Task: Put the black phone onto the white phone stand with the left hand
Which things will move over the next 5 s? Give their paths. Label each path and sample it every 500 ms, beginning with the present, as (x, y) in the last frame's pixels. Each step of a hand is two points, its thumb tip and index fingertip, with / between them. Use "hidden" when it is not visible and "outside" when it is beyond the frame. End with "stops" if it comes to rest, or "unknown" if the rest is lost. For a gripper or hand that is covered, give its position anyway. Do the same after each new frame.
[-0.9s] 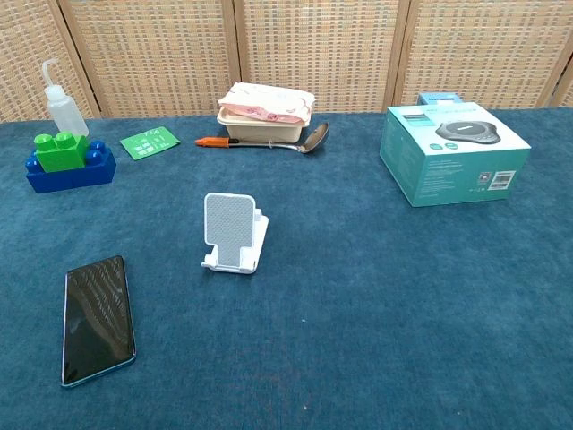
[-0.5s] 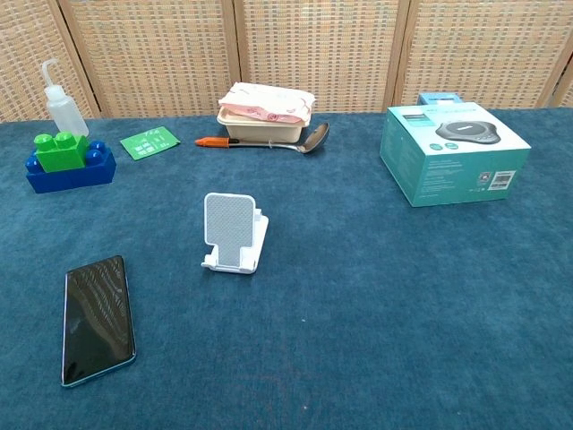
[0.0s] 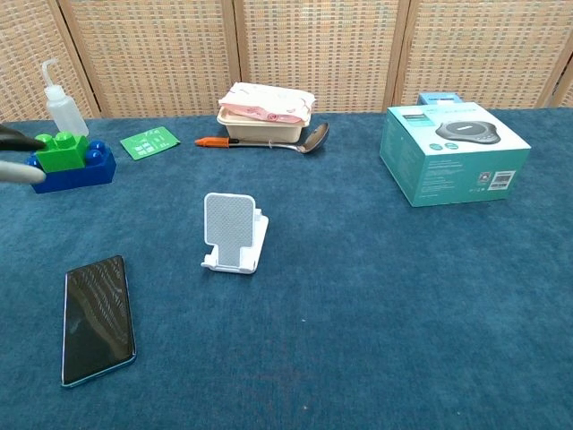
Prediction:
black phone: (97, 317) (97, 317) (97, 317) (97, 317) (96, 311) (109, 277) (166, 222) (208, 194) (227, 194) (226, 200) (231, 202)
left robot hand: (0, 228)/(44, 177) (26, 305)/(132, 262) (48, 320)/(151, 281) (60, 328)/(157, 295) (63, 325)/(152, 295) (79, 292)/(151, 263) (131, 222)/(208, 210) (175, 199)/(249, 198) (195, 207)/(266, 212) (192, 211)/(278, 219) (186, 158)/(323, 169)

